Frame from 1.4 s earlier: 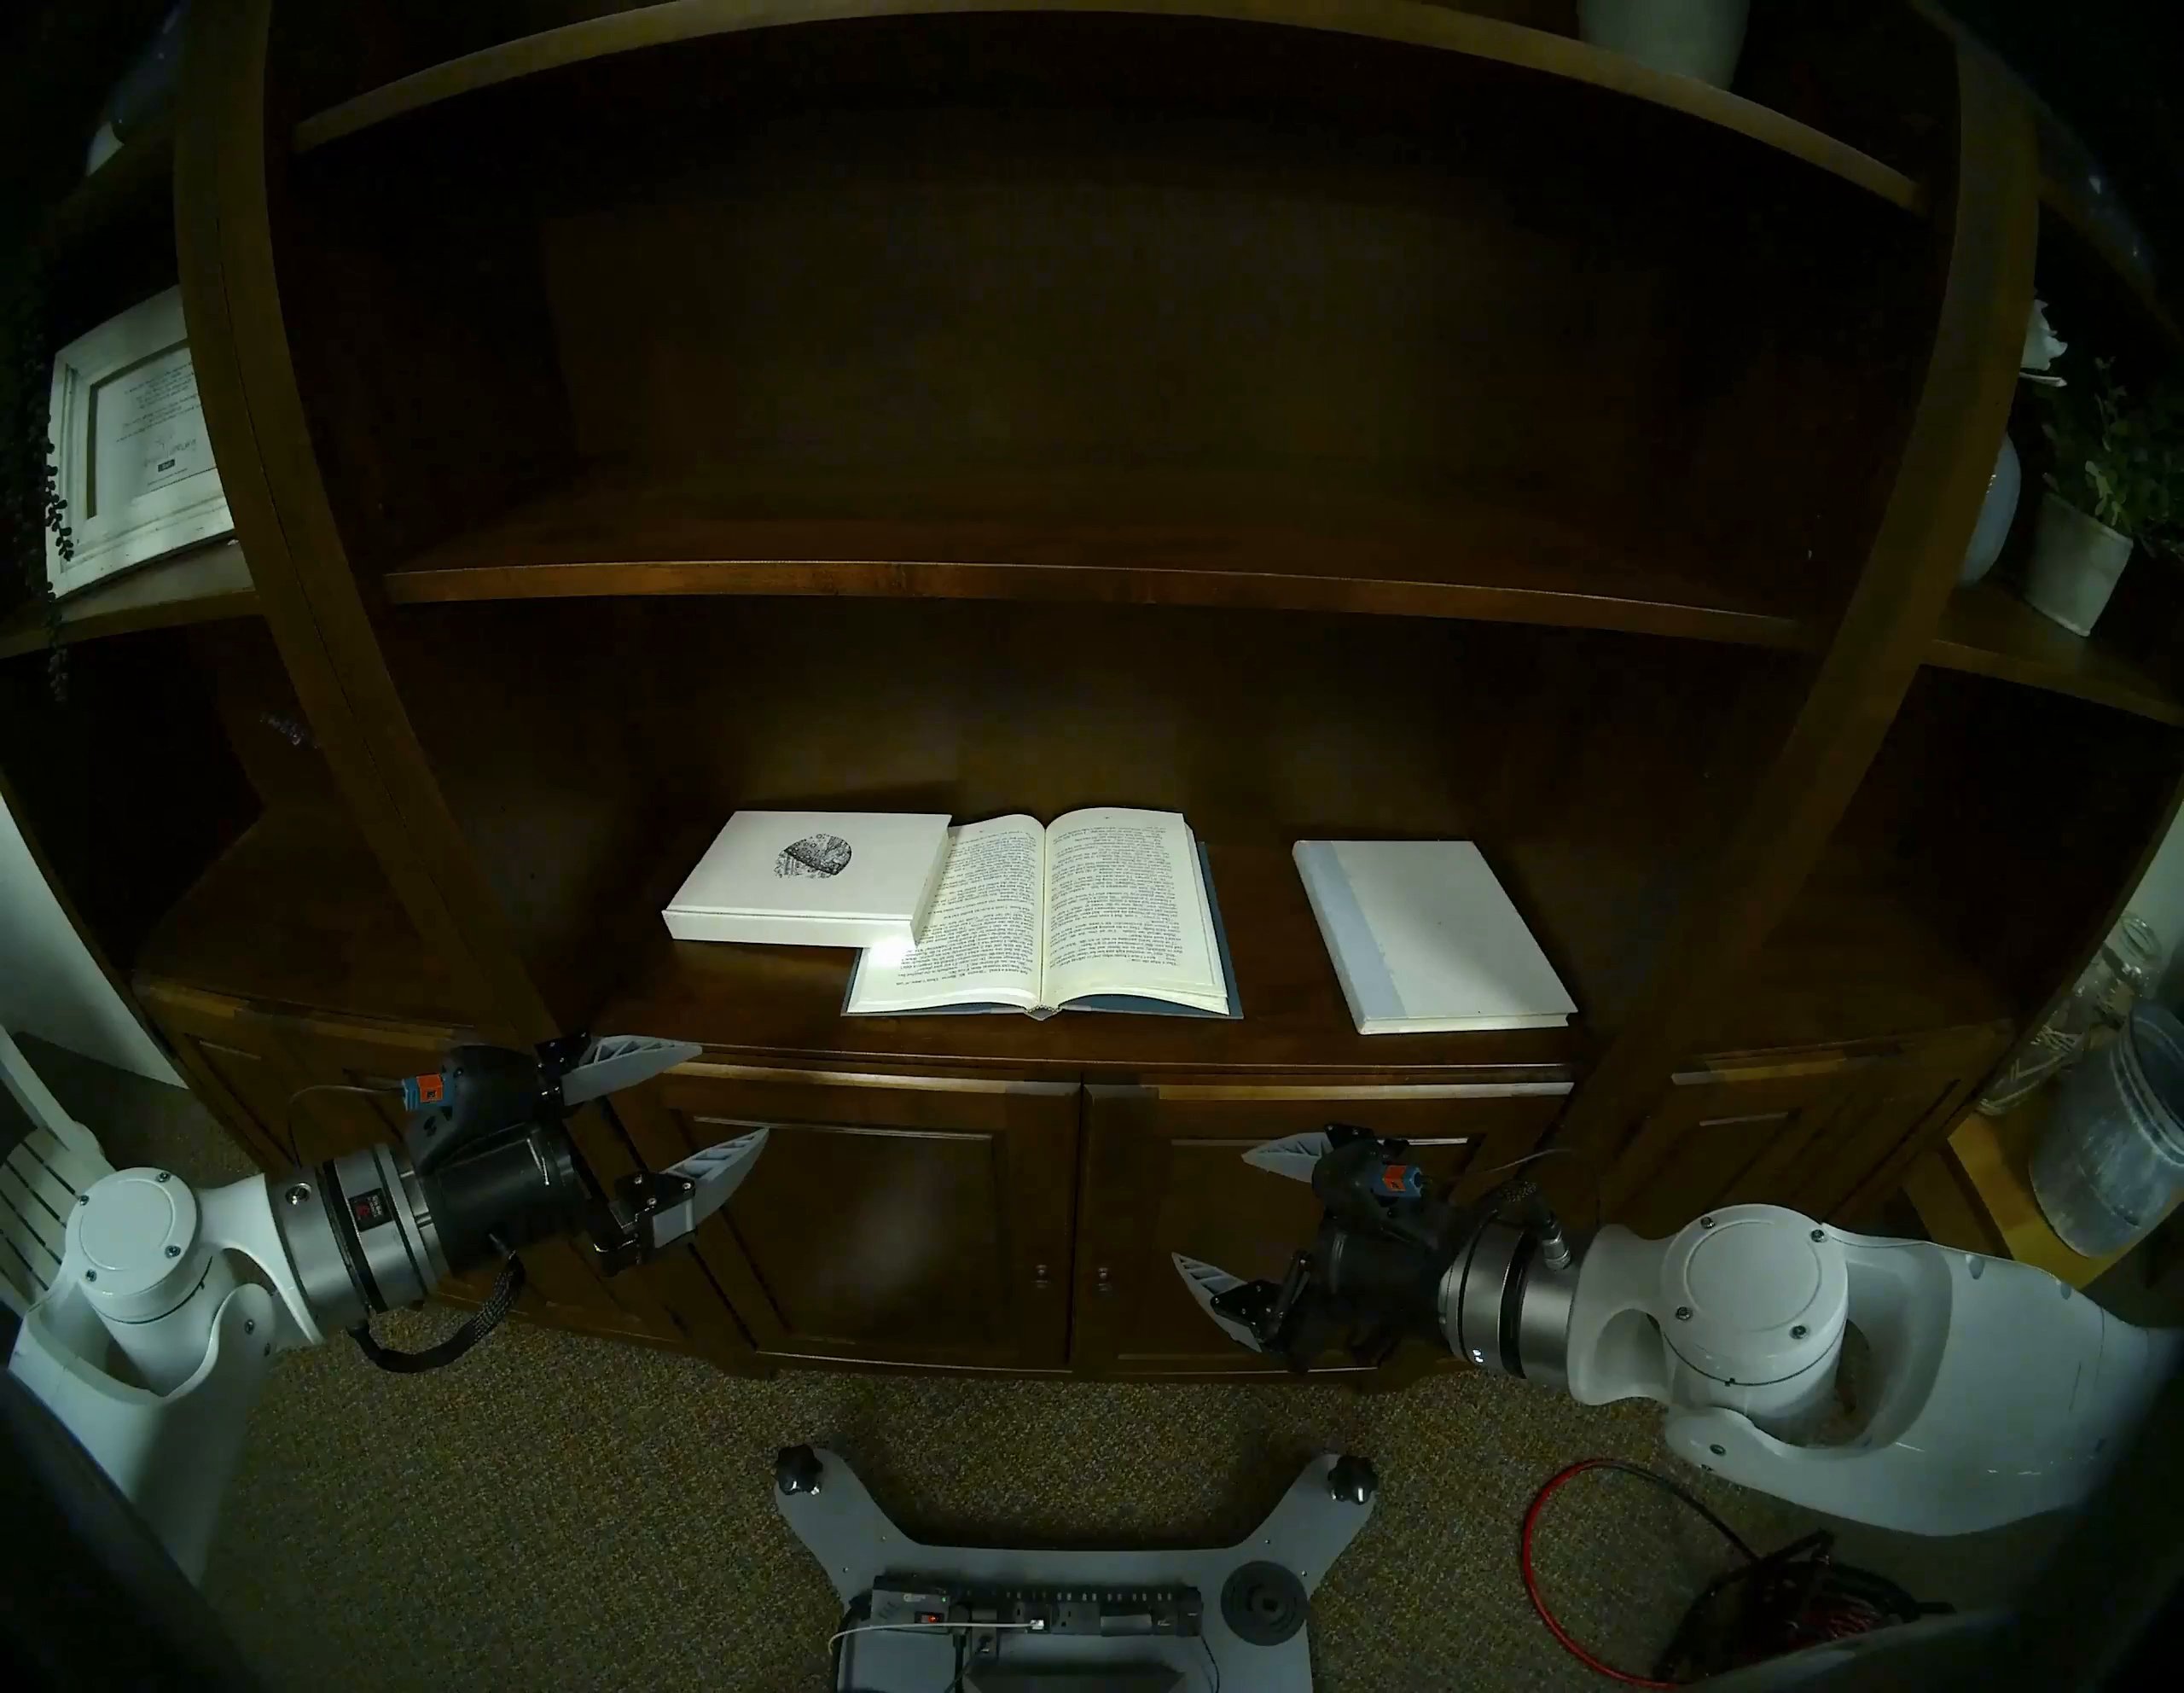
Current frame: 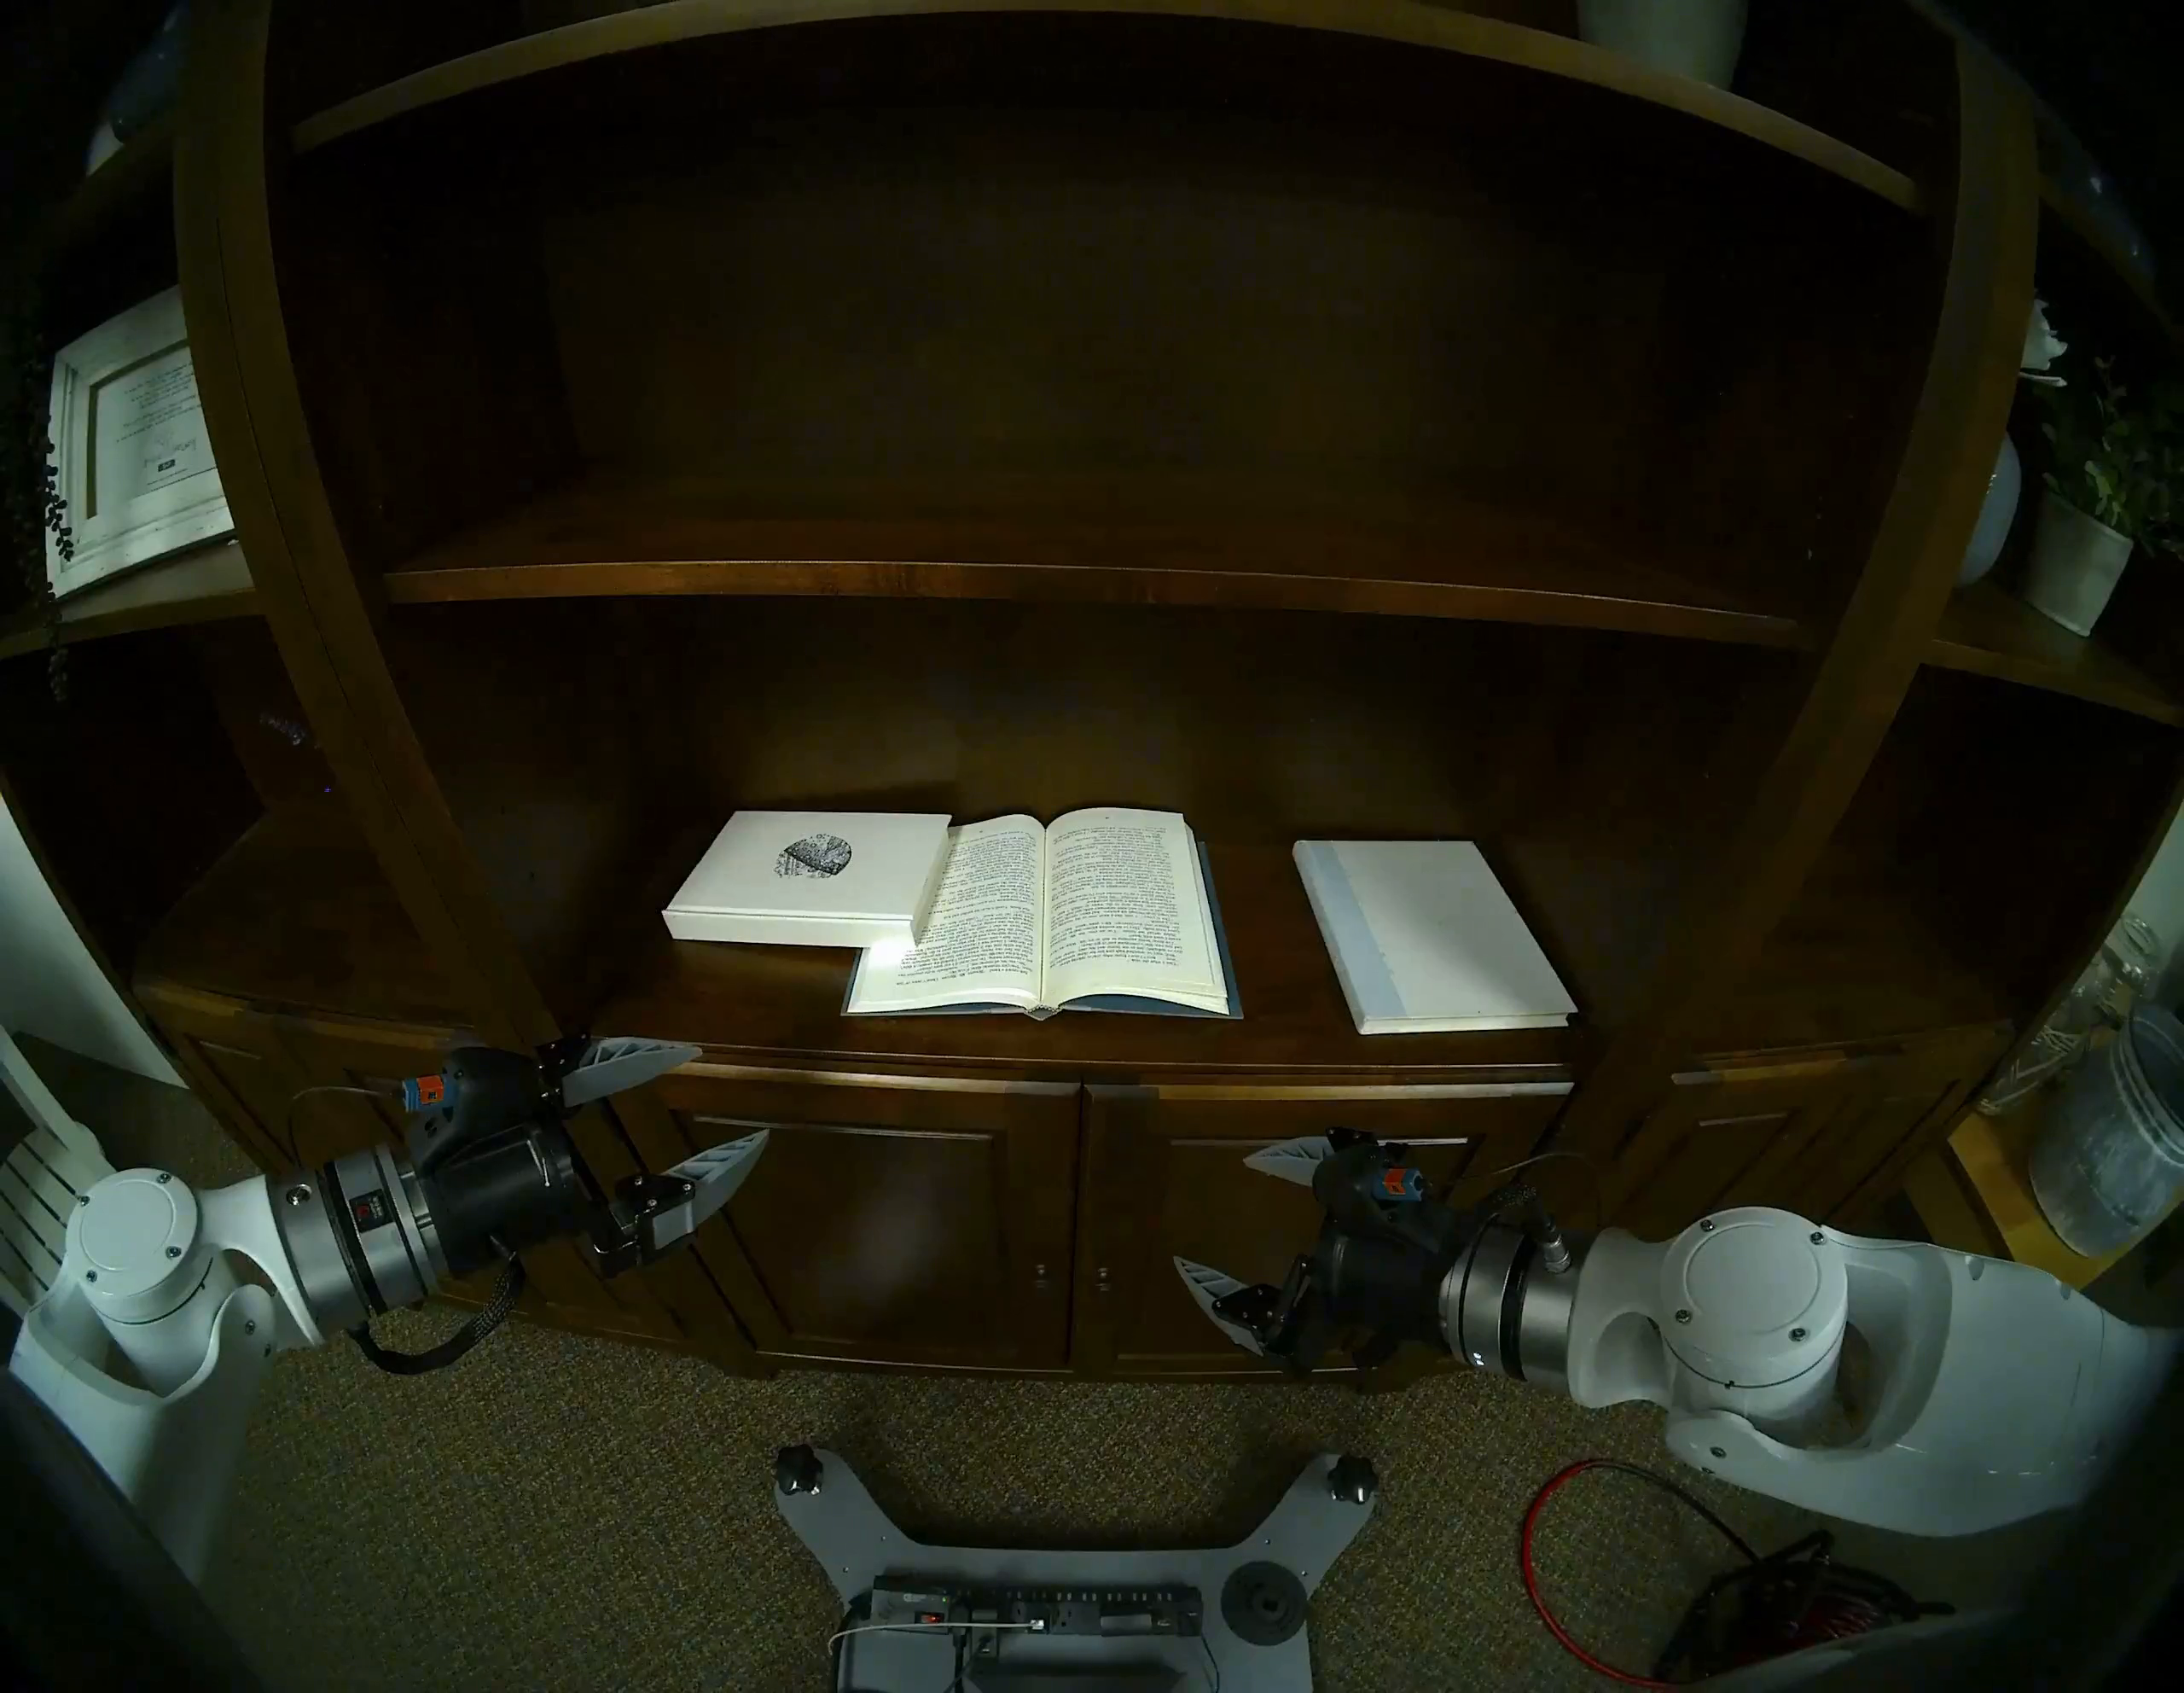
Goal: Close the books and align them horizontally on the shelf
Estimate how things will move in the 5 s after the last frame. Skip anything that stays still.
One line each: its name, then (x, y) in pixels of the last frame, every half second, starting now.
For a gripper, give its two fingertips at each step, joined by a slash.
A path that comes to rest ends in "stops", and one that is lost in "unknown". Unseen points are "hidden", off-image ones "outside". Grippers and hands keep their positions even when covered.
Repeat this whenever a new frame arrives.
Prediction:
robot's right gripper: (1293, 1180)/(1228, 1278) (1293, 1179)/(1228, 1278) (1303, 1126)/(1233, 1211) (1382, 1059)/(1302, 1125) (1448, 1029)/(1359, 1083) (1467, 988)/(1376, 1026) (1447, 1016)/(1361, 1075) (1443, 1059)/(1361, 1129) (1444, 1065)/(1363, 1137) (1436, 1078)/(1354, 1154) (1471, 1042)/(1383, 1114)

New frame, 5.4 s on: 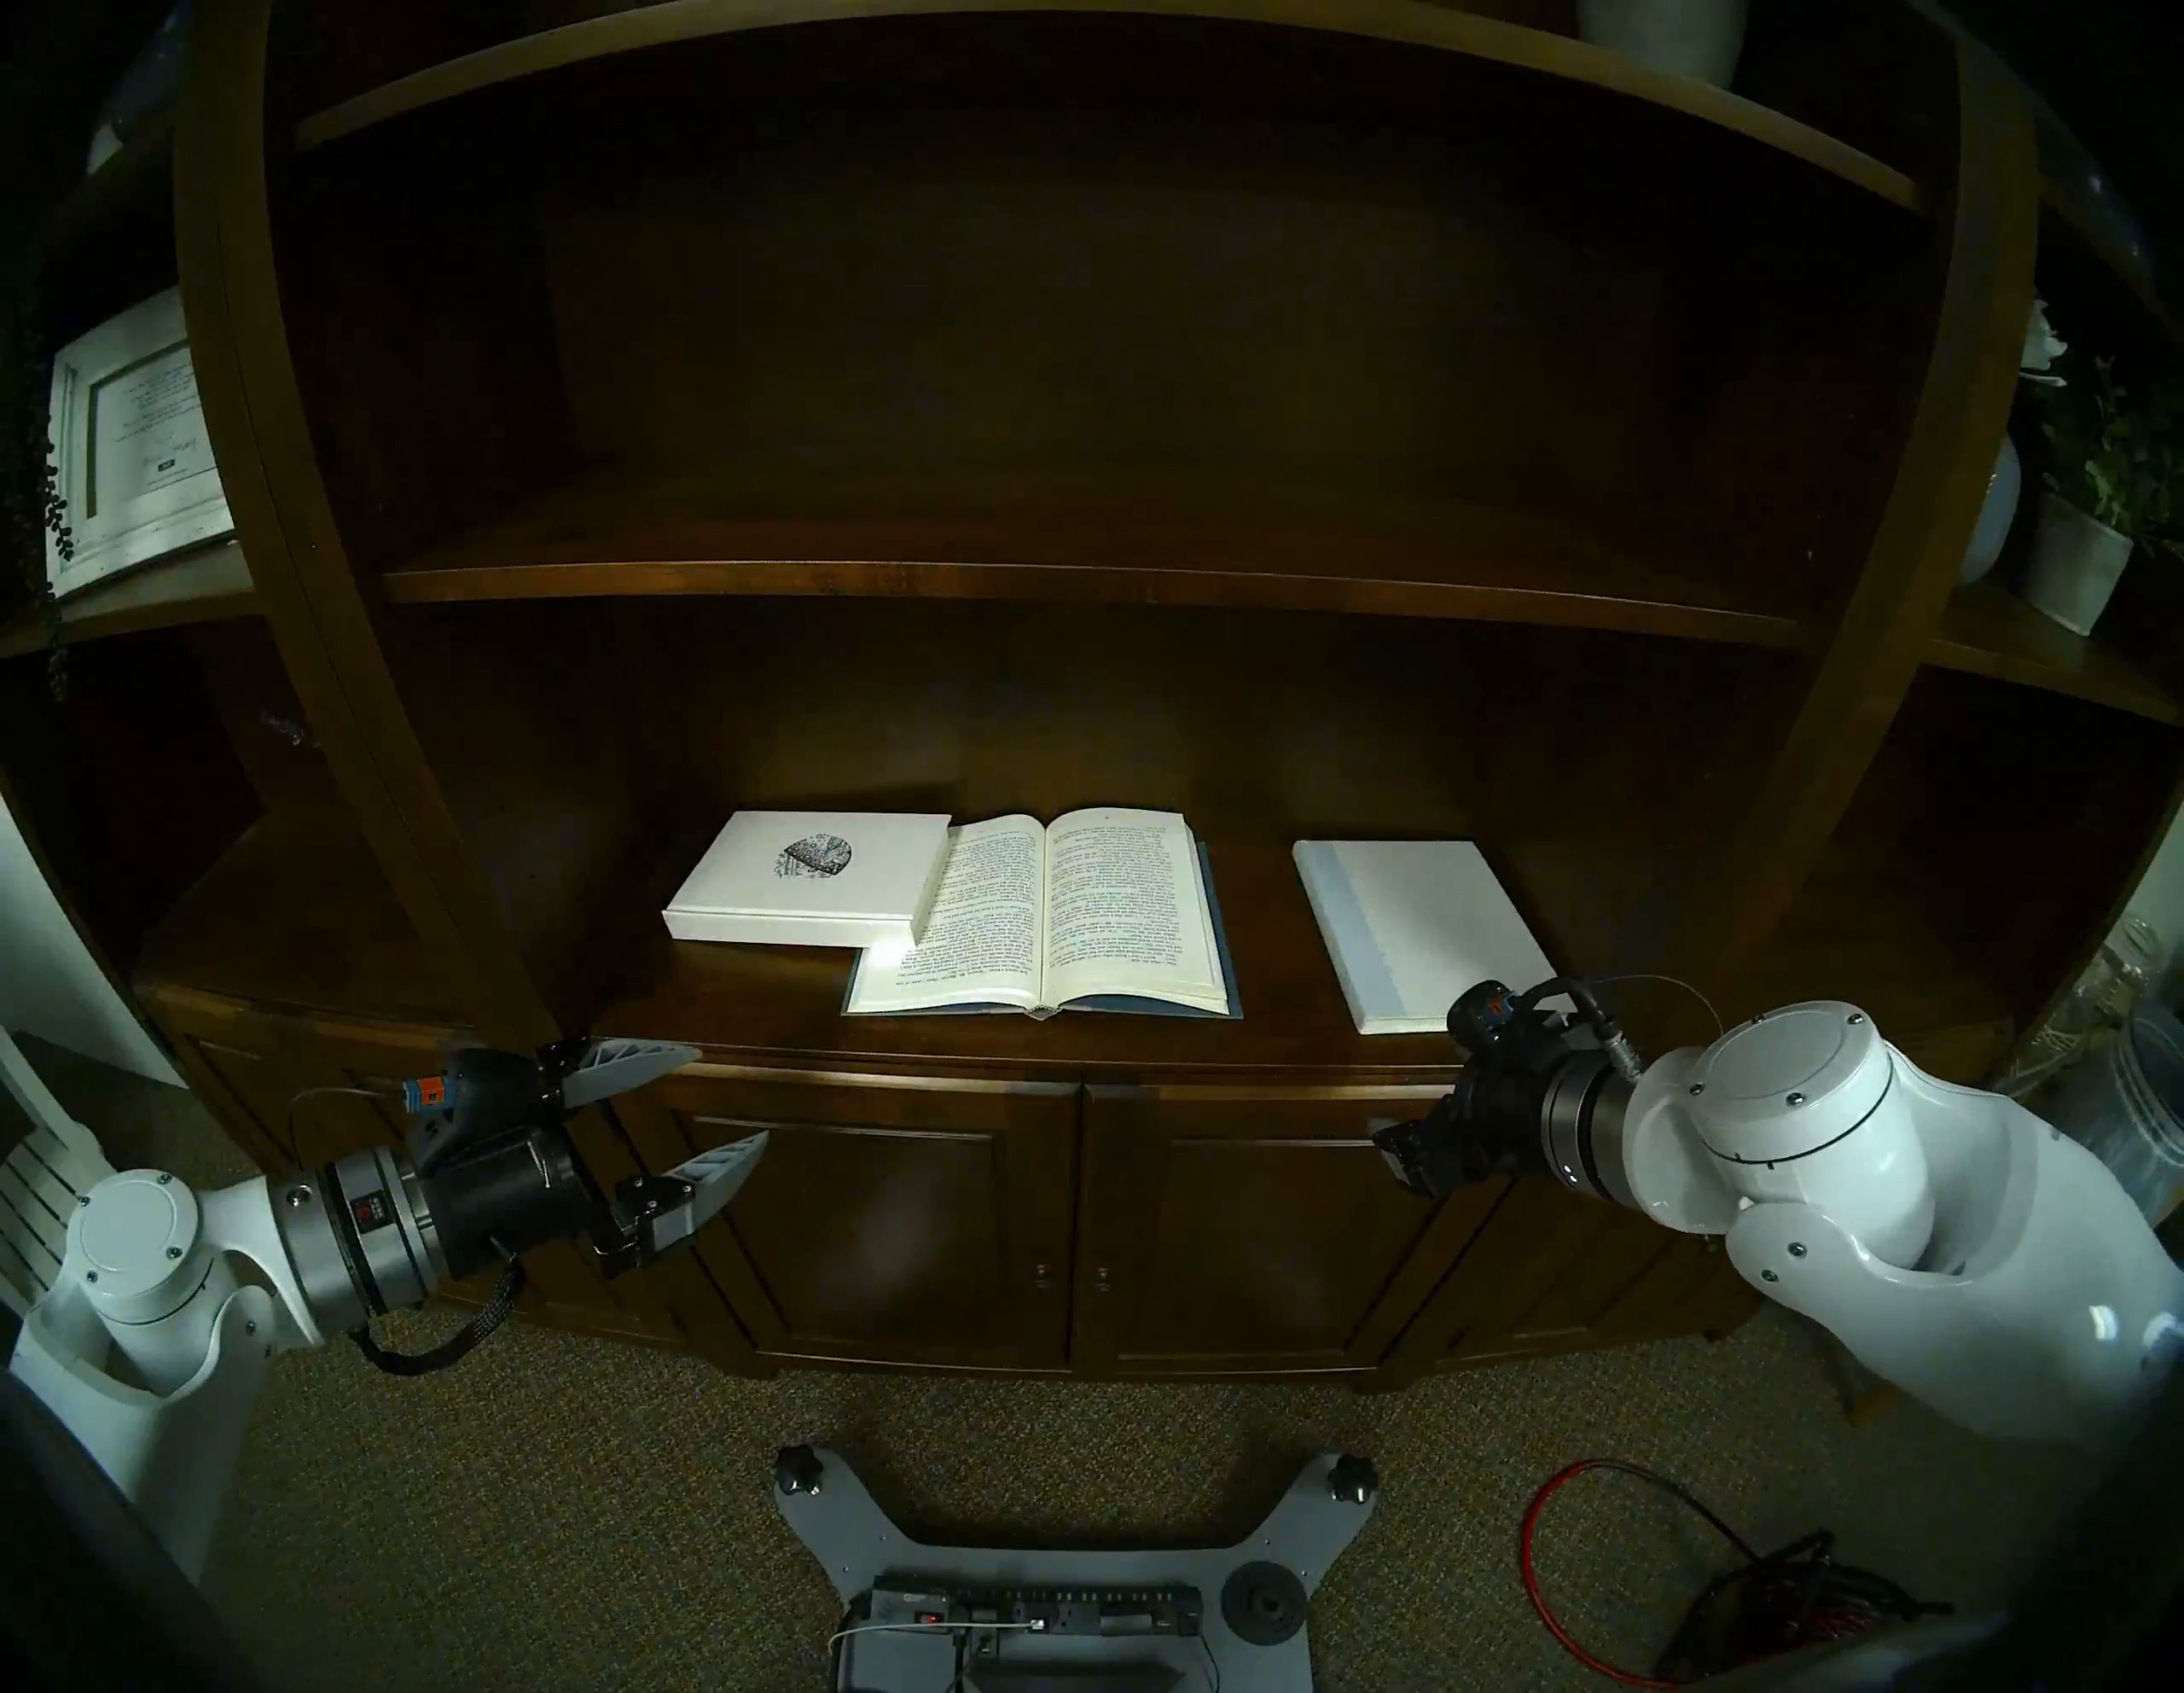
robot's right gripper: (1491, 1058)/(1404, 1128) (1499, 1000)/(1412, 1064) (1469, 954)/(1379, 1008) (1461, 906)/(1369, 942) (1442, 878)/(1350, 901) (1437, 851)/(1344, 865) (1437, 852)/(1346, 861) (1446, 844)/(1356, 849) (1434, 858)/(1348, 865) (1423, 864)/(1339, 872) (1452, 876)/(1368, 881)

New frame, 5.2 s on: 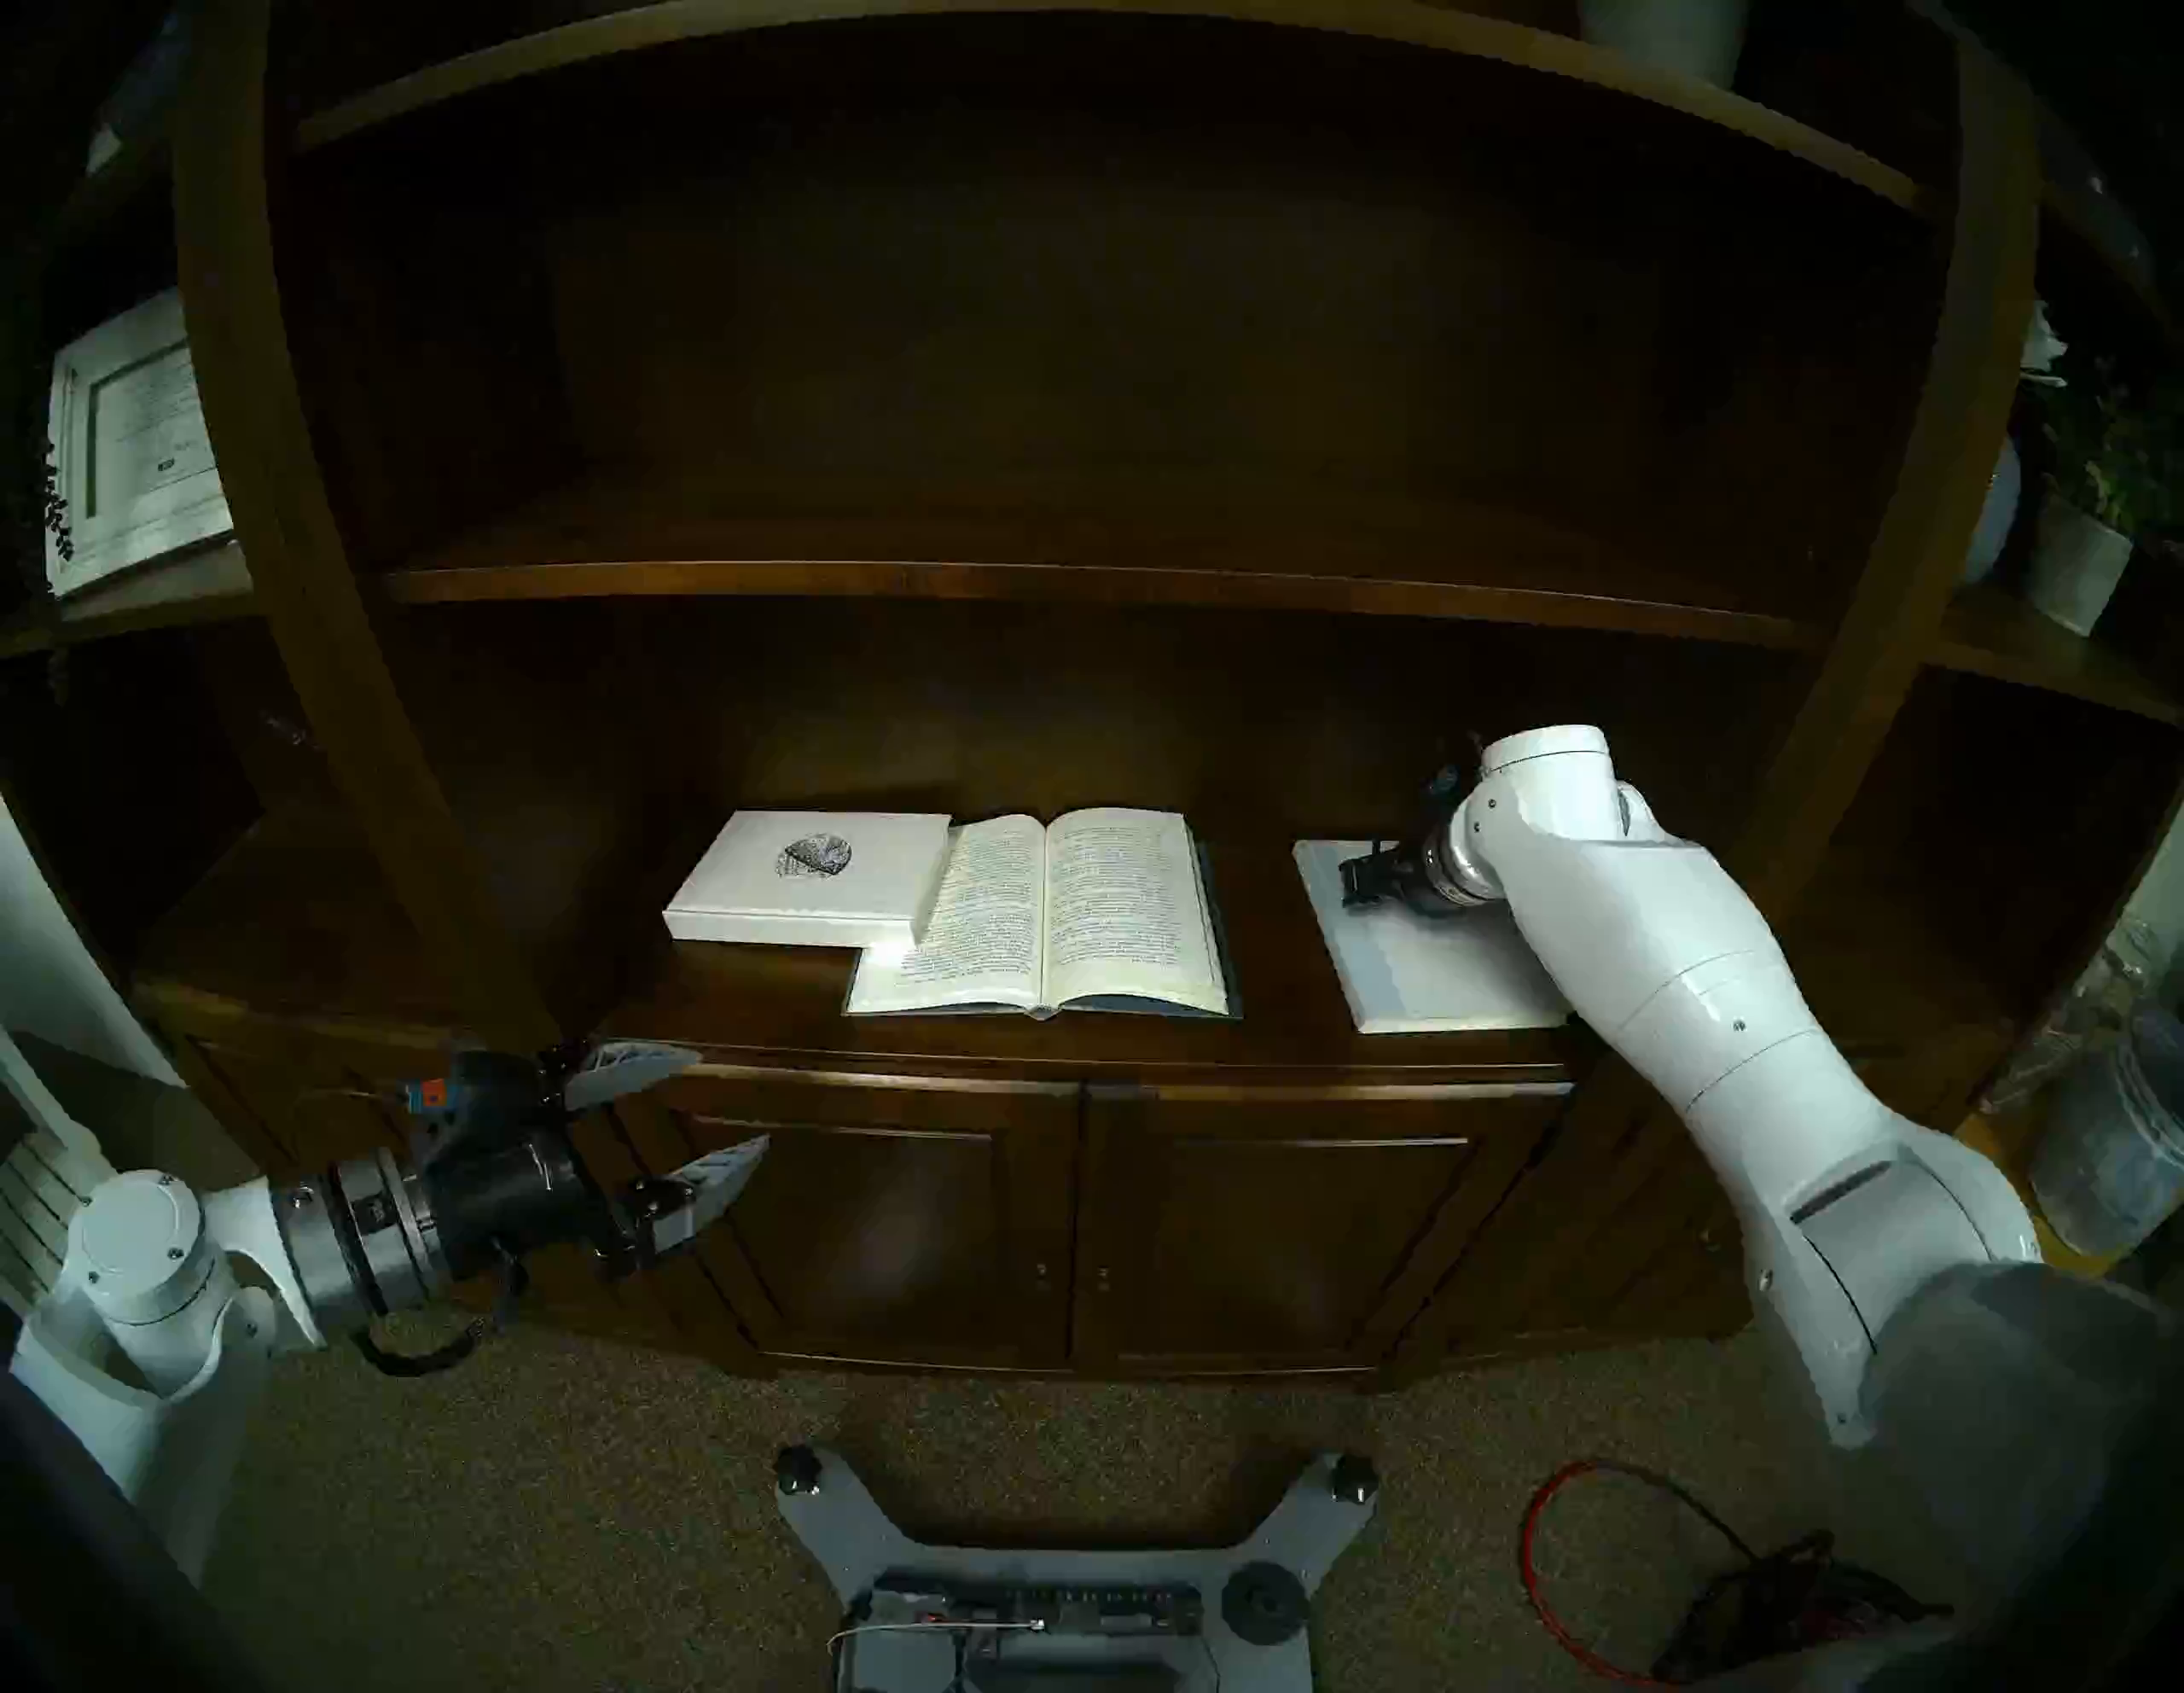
white book with light blue spine: (1426, 932) (1426, 932) (1409, 947) (1400, 965) stops
robot's right gripper: (1449, 884)/(1366, 887) (1427, 888)/(1348, 894) (1388, 915)/(1311, 929) (1380, 932)/(1304, 946) (1379, 938)/(1304, 959) (1405, 927)/(1330, 959) (1407, 1045)/(1334, 1095) (1427, 1087)/(1349, 1150) (1432, 1068)/(1349, 1113) (1369, 1076)/(1365, 1079) (1345, 1060)/(1343, 1061)

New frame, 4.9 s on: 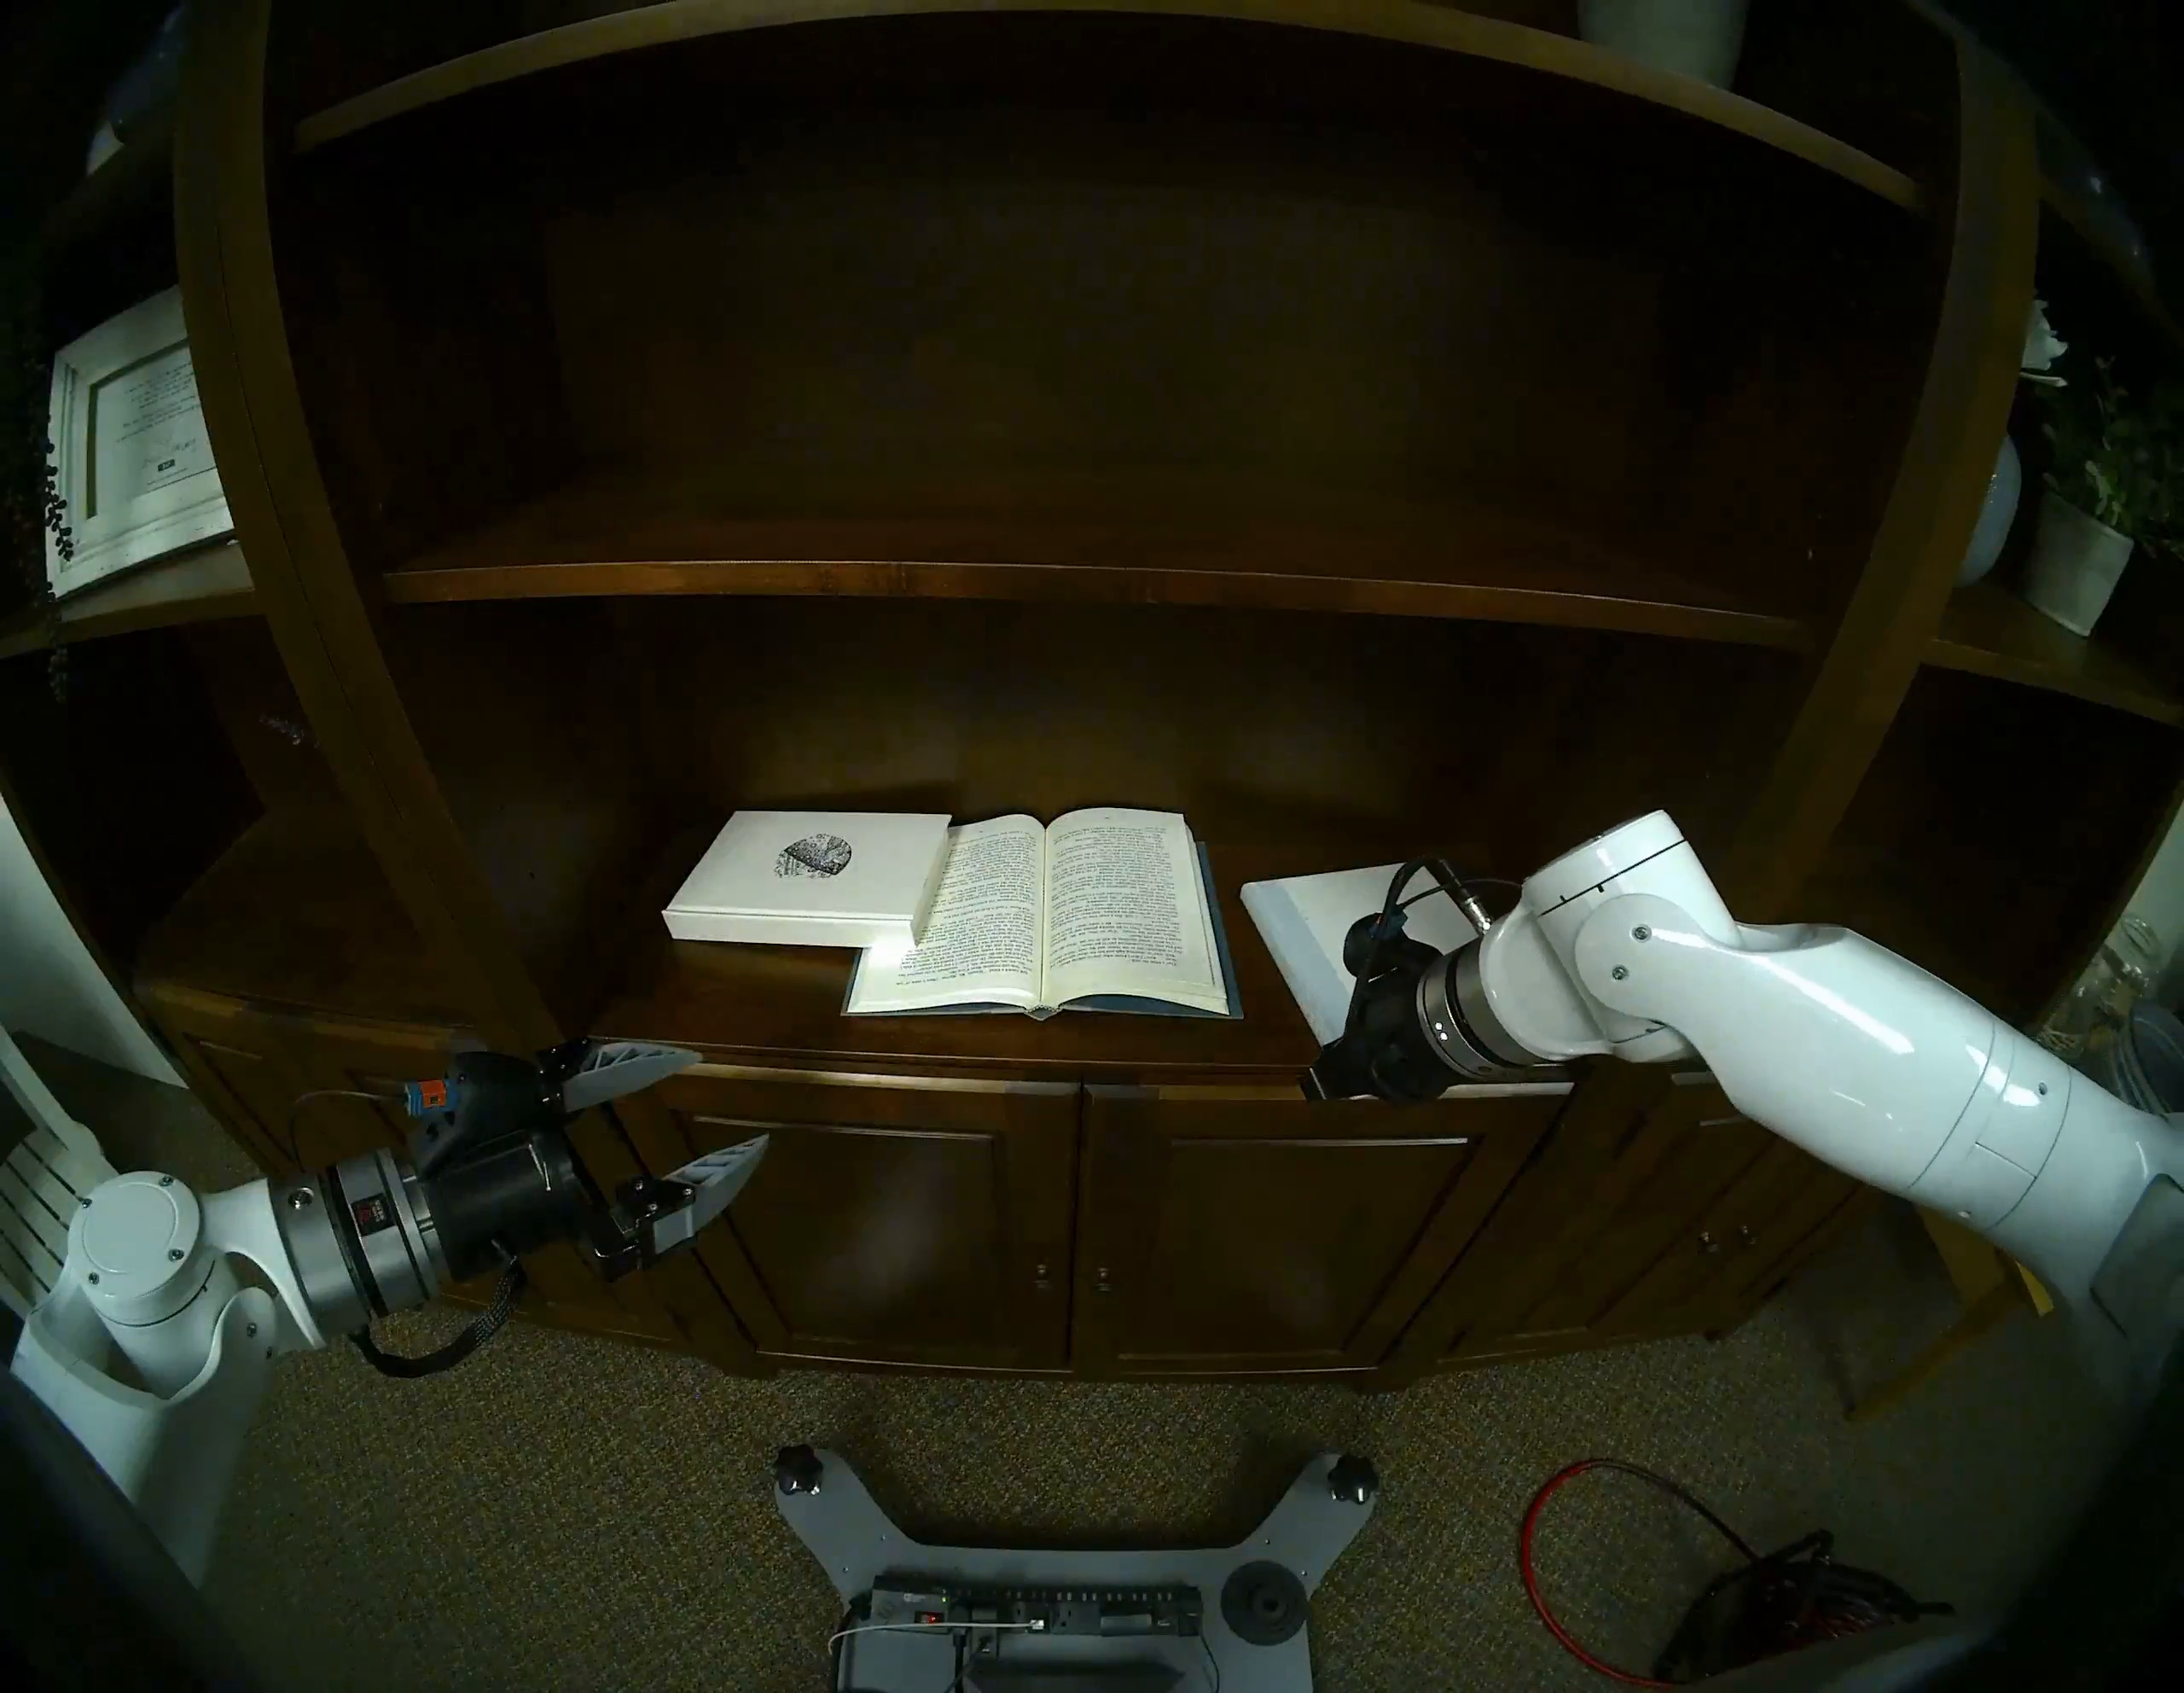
robot's right gripper: (1346, 1064)/(1343, 1065) (1349, 1063)/(1347, 1064) (1369, 1071)/(1367, 1072) (1394, 1077)/(1391, 1078) (1410, 1078)/(1407, 1079) (1431, 1067)/(1429, 1069) (1447, 1065)/(1445, 1067) (1442, 1057)/(1439, 1058) (1426, 1040)/(1424, 1041) (1400, 1060)/(1398, 1061) (1422, 1068)/(1420, 1069)

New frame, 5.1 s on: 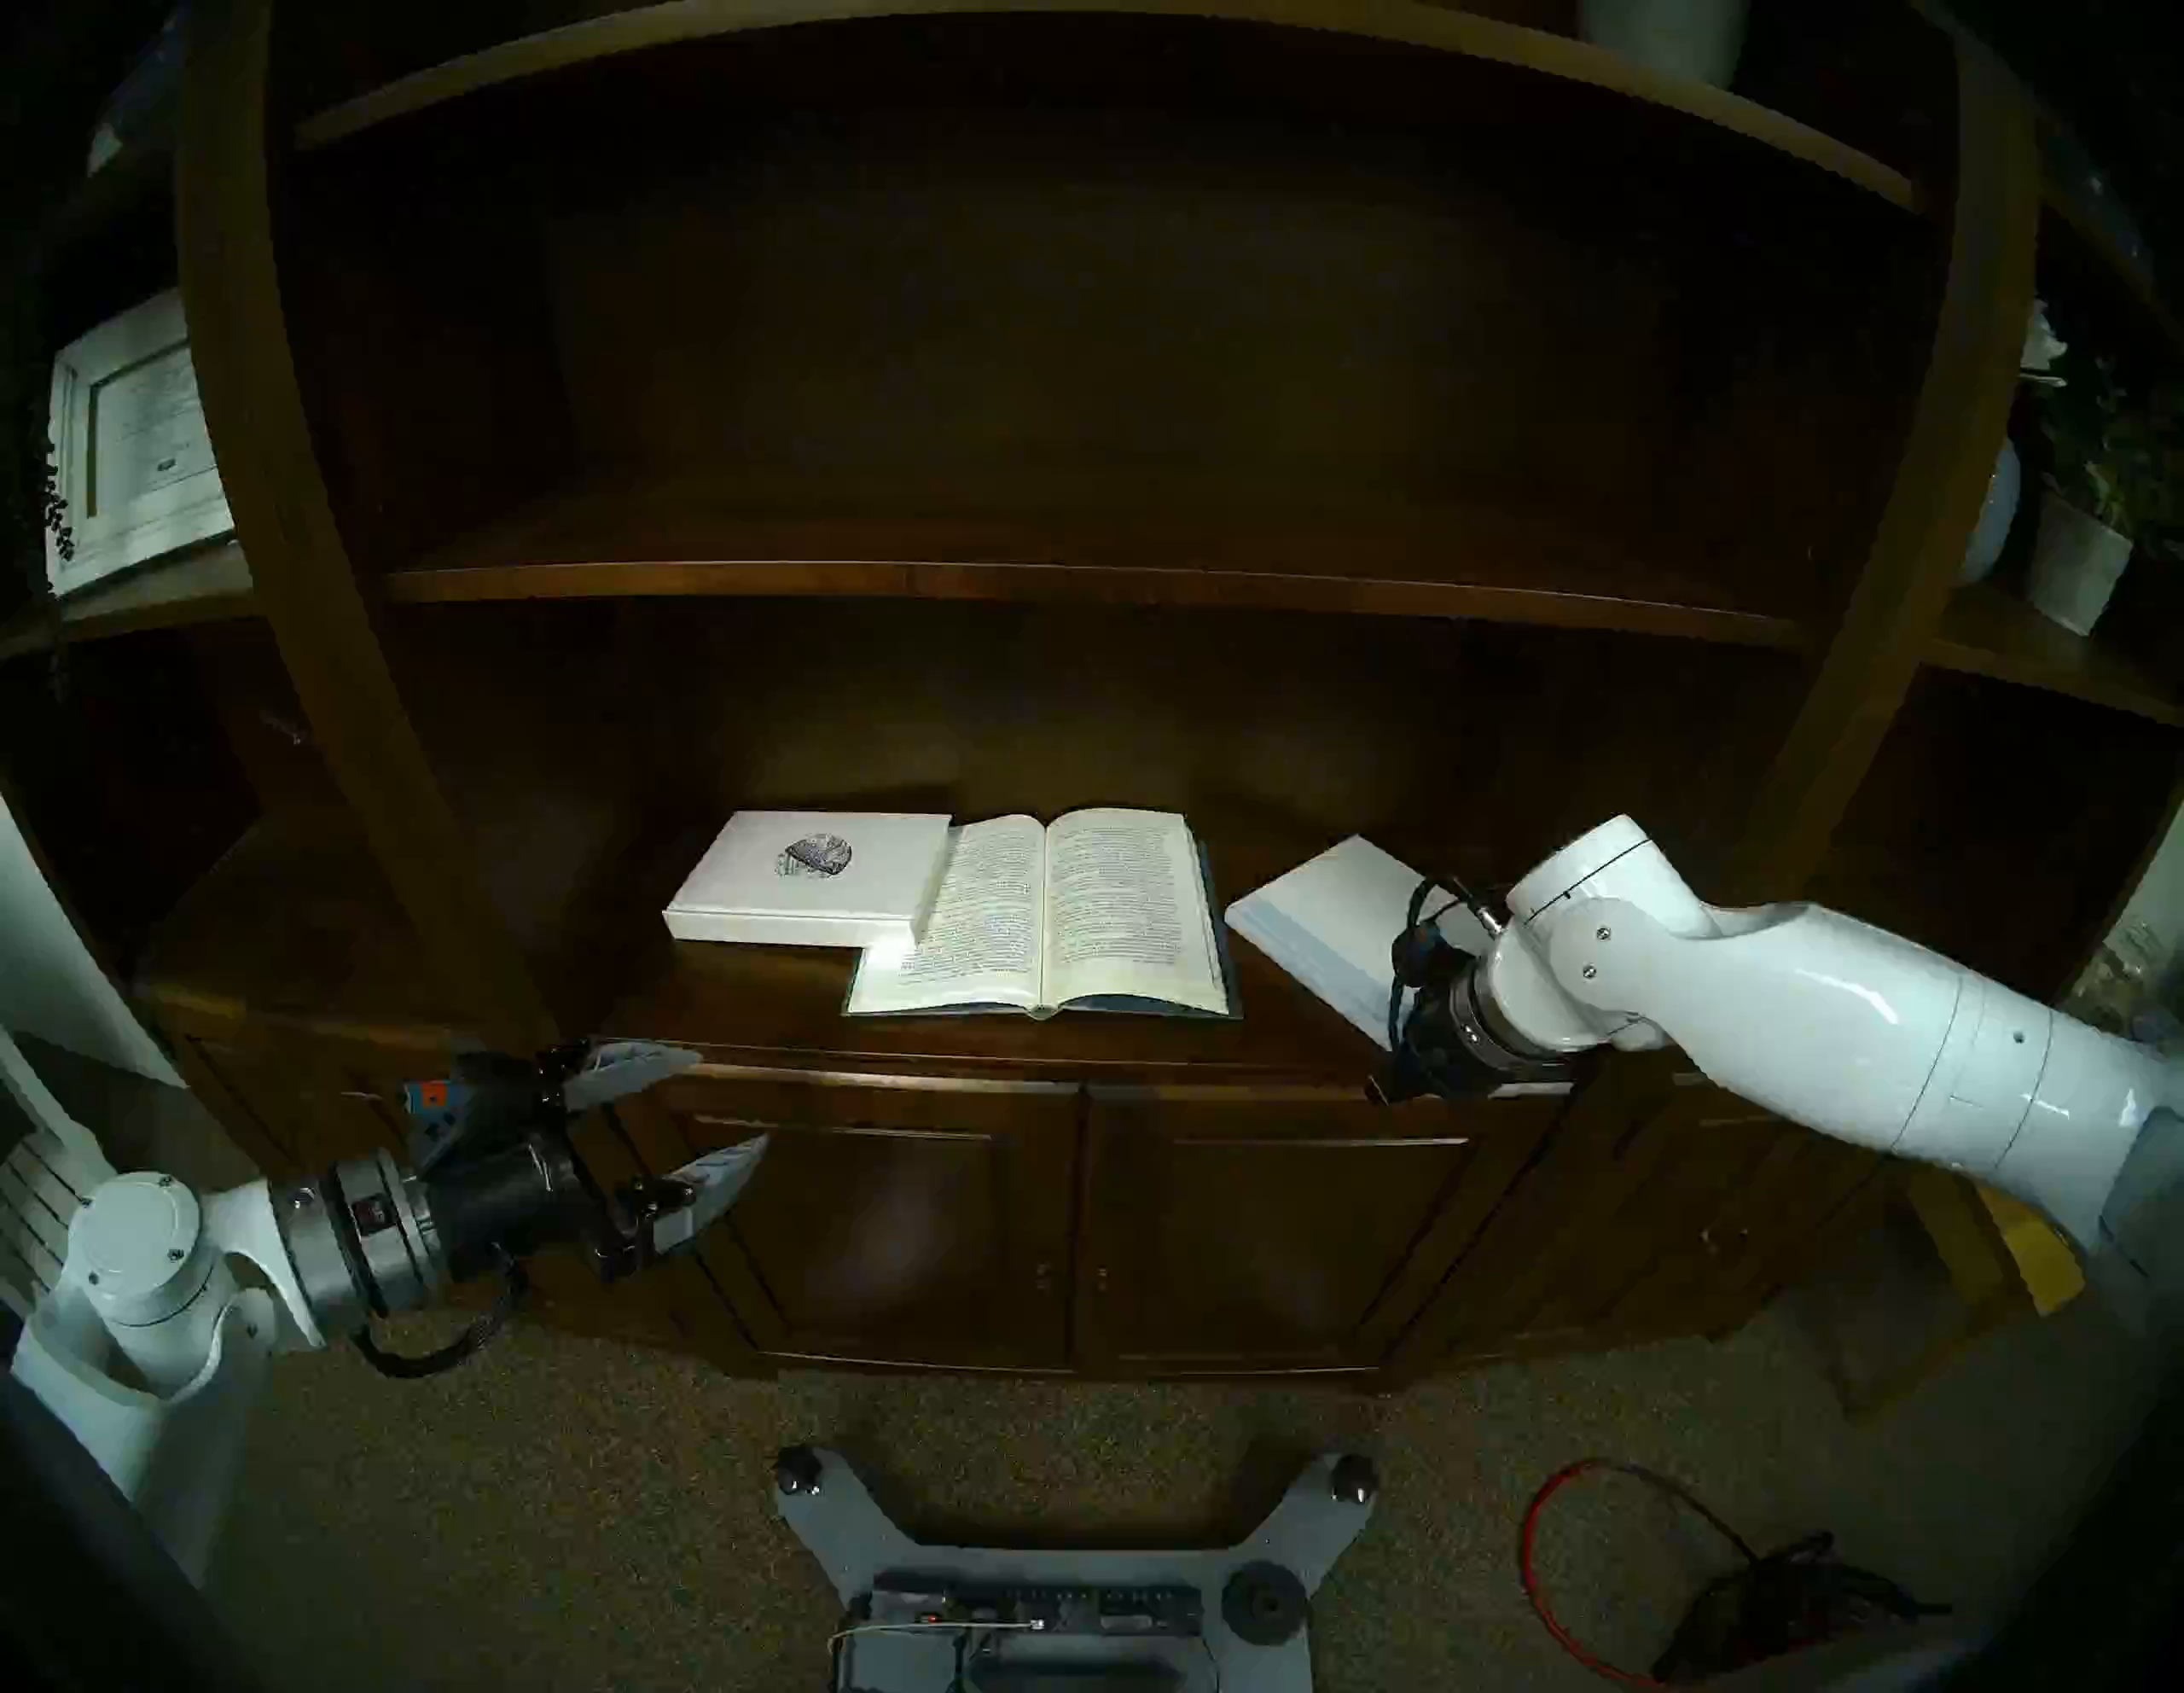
robot's right gripper: (1420, 1064)/(1418, 1065) (1417, 1060)/(1415, 1062) (1424, 1061)/(1422, 1062) (1448, 1015)/(1446, 1016) (1402, 1011)/(1401, 1012) (1370, 997)/(1368, 998) (1388, 984)/(1330, 1041) (1337, 994)/(1287, 1063) (1303, 970)/(1252, 1037) (1271, 981)/(1221, 1049) (1287, 989)/(1234, 1061)

